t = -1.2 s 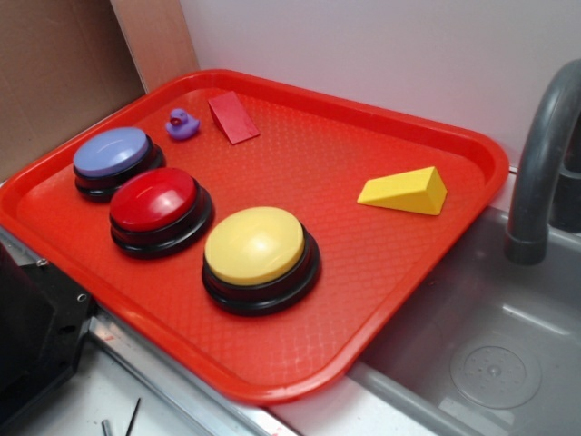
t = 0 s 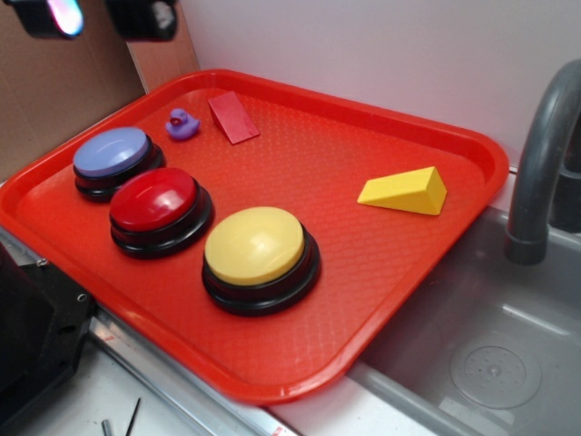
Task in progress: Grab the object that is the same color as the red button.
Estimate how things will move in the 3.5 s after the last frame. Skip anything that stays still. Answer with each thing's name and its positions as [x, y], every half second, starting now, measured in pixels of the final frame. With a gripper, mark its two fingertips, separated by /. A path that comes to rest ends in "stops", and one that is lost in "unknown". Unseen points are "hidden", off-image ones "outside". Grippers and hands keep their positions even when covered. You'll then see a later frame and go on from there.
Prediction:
red wedge block: [232, 118] [232, 118] [233, 118] [236, 117] [239, 116] [244, 113] [245, 108] [242, 106]
robot's right gripper: [73, 33]/[148, 33] [168, 83]/[242, 63] [210, 123]/[274, 102] [210, 132]/[267, 112] [223, 136]/[277, 116] [224, 131]/[277, 113] [229, 122]/[266, 110] [230, 118]/[267, 108]

